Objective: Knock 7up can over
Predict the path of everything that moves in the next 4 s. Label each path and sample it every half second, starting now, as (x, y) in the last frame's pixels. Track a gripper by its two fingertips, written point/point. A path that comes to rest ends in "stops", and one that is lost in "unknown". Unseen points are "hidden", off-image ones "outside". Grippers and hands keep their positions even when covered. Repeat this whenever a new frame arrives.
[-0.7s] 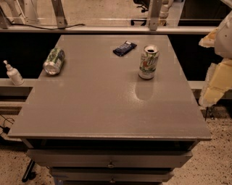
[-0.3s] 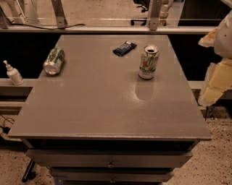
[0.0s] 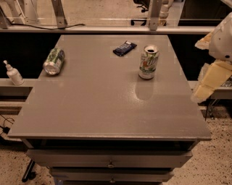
white and green 7up can: (149, 62) (149, 62) (149, 62) (149, 62) (146, 62) (127, 68) (113, 74) (104, 77) (102, 73)
robot gripper with yellow fingers: (194, 100)/(196, 45) (180, 93)/(190, 51) (165, 88)/(180, 56) (150, 84)/(167, 59) (136, 81)/(153, 58) (121, 78)/(135, 53) (114, 77)/(125, 49) (118, 76)/(127, 45) (138, 77)/(145, 41)

